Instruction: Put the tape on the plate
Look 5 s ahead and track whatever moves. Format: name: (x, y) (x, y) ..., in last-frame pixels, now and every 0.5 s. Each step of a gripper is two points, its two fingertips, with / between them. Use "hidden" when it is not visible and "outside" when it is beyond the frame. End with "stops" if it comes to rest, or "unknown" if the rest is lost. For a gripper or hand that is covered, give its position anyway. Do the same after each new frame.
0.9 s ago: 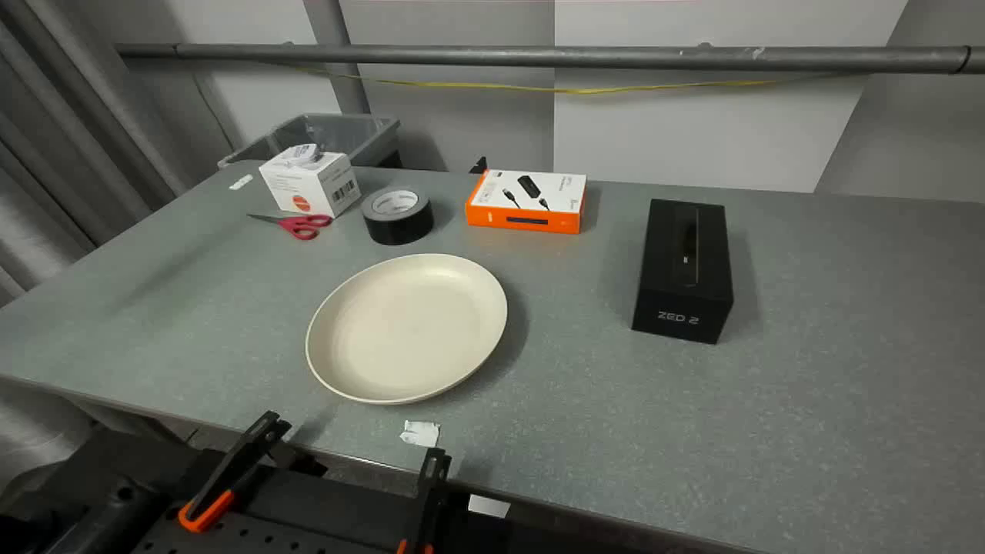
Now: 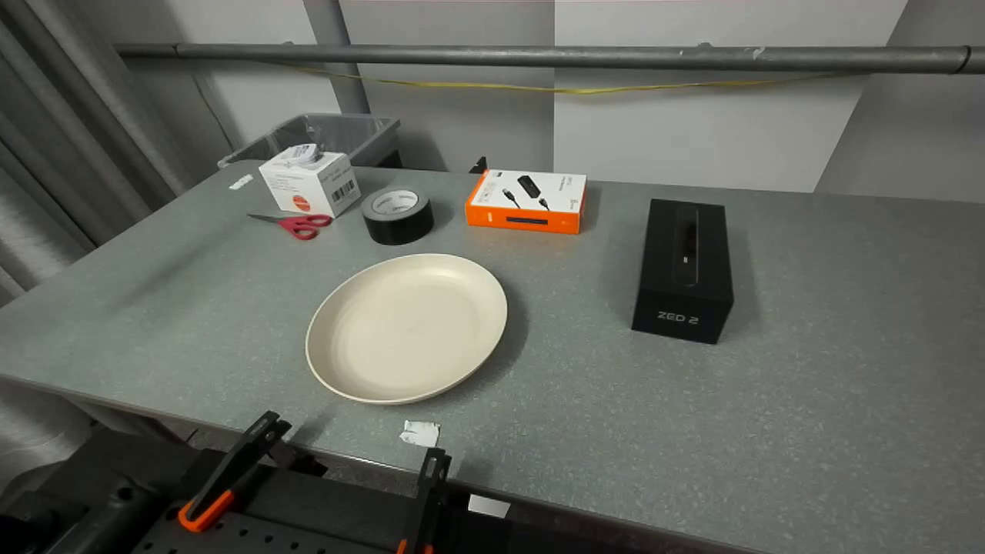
roll of black tape: (397, 215) (397, 215) (397, 215) (397, 215) (397, 215) (397, 215) (397, 208) (400, 183) (413, 191) (417, 255) (422, 299)
black two-finger gripper: outside (360, 65)/(443, 59) (358, 97)/(435, 92) (371, 153)/(434, 147) (394, 192)/(442, 186) (411, 202)/(445, 198) (414, 199)/(430, 195) (417, 169)/(435, 166) (433, 171)/(455, 167) (439, 235)/(460, 229) (435, 277)/(465, 269)

